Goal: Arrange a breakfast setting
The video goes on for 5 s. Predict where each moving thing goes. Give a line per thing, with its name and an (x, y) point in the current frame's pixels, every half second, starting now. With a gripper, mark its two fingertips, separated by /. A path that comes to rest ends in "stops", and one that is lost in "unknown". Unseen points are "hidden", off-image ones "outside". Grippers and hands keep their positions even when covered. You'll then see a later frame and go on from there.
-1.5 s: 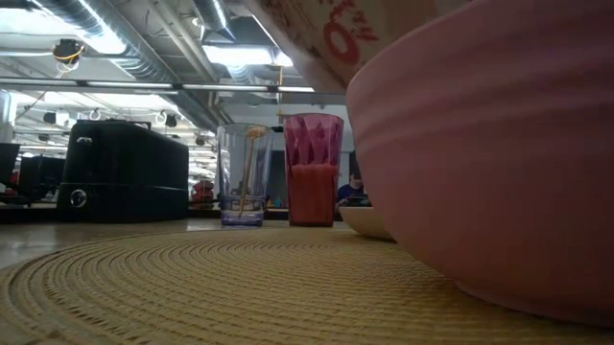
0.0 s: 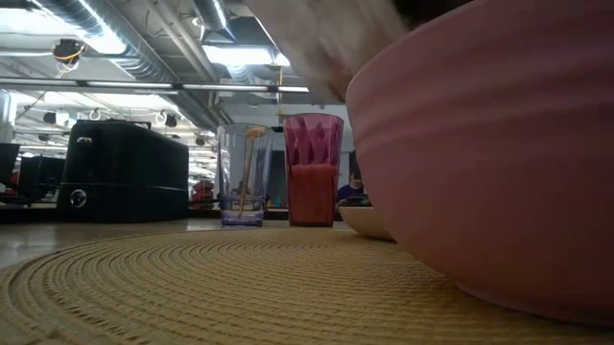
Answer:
pink strawberry yogurt cereal bag: (347, 15) (351, 12) (355, 10) (347, 15) (334, 24) (315, 30) (298, 26) (286, 13) (249, 8) (211, 4) (215, 6)

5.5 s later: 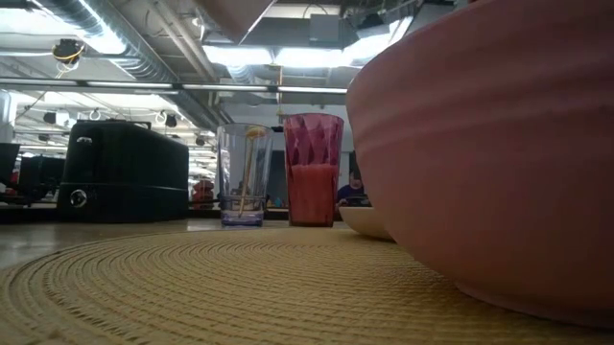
pink strawberry yogurt cereal bag: (236, 4) hidden hidden (381, 18) (380, 24) (381, 19) (382, 18) (381, 24) (382, 37) (391, 80) (376, 121)
robot's left gripper: outside outside outside (354, 21)/(354, 21) (346, 27)/(346, 27) (352, 18)/(352, 17) (352, 20)/(352, 20) (350, 23)/(350, 23) (347, 33)/(346, 30) (336, 31)/(333, 22) (325, 0)/outside
robot's right gripper: (462, 121)/(461, 119) (461, 119)/(461, 116) (461, 112)/(461, 109) (462, 95)/(462, 94) (470, 62)/(480, 65) (454, 19)/(461, 36) (408, 7)/(414, 25) (395, 30)/(398, 35) (393, 45)/(396, 48) (396, 91)/(399, 92) (389, 127)/(388, 129)

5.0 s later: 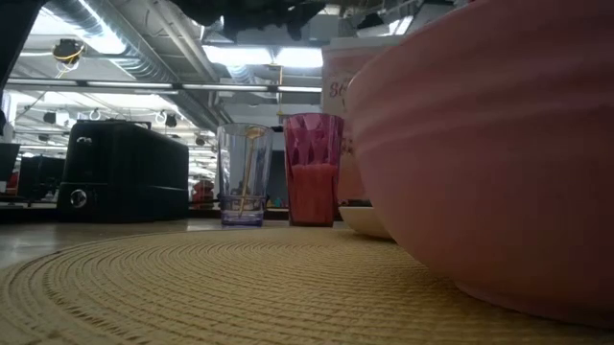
pink strawberry yogurt cereal bag: (376, 121) (363, 146) (363, 153) stops
robot's left gripper: (325, 0)/outside outside outside outside outside outside outside outside (186, 99)/(193, 98) (152, 134)/(160, 133) (146, 138)/(151, 137)
robot's right gripper: (389, 127)/(388, 129) (378, 147)/(375, 150) (379, 156)/(376, 160) (382, 143)/(376, 149) (388, 106)/(381, 113) (409, 25)/(400, 32) (419, 61)/(402, 65) (423, 115)/(416, 124) (415, 65)/(405, 76) stops

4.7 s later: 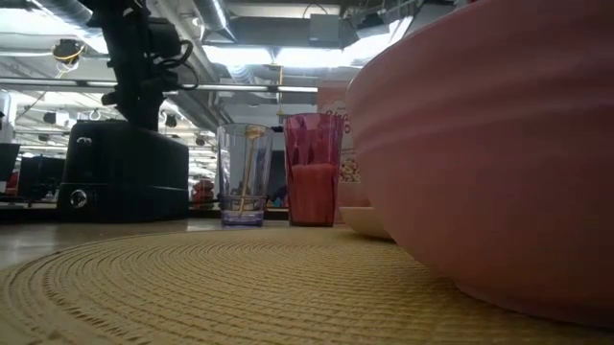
robot's left gripper: (148, 136)/(155, 135) (145, 138)/(146, 138) (148, 106)/(149, 106) outside outside outside outside outside outside outside outside
robot's right gripper: (418, 63)/(405, 74) (418, 63)/(405, 74) (417, 59)/(405, 70) outside/(404, 9) outside outside outside outside outside (389, 23)/(389, 23) (469, 76)/(469, 76)

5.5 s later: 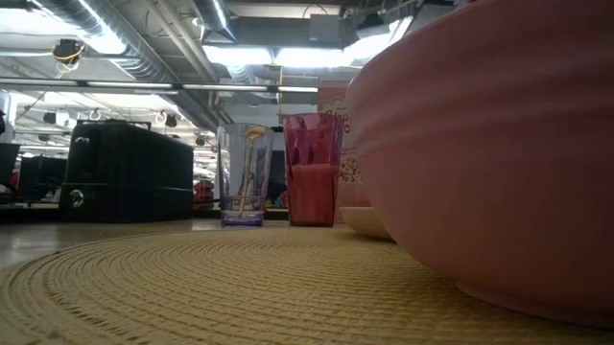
robot's right gripper: (518, 128)/(518, 128) (522, 165)/(522, 165) (513, 180)/(513, 180) (518, 180)/(517, 192) (516, 174)/(511, 198) (515, 173)/(505, 207) (472, 147)/(465, 155) (427, 160)/(434, 157) (409, 177)/(416, 178) (375, 202)/(383, 199) (375, 198)/(381, 195)

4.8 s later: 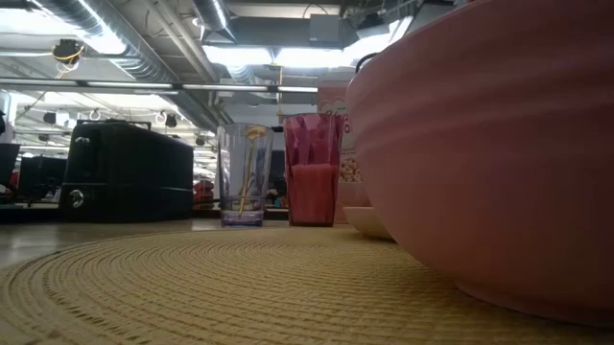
robot's left gripper: outside outside outside outside outside outside outside outside (290, 61)/(297, 57) (277, 69)/(283, 67) (249, 109)/(250, 98)
robot's right gripper: (375, 204)/(381, 201) (376, 171)/(380, 172) (385, 136)/(378, 144) (370, 162)/(362, 170) (376, 177)/(365, 189) (384, 173)/(366, 189) (389, 95)/(363, 120) outside outside outside outside

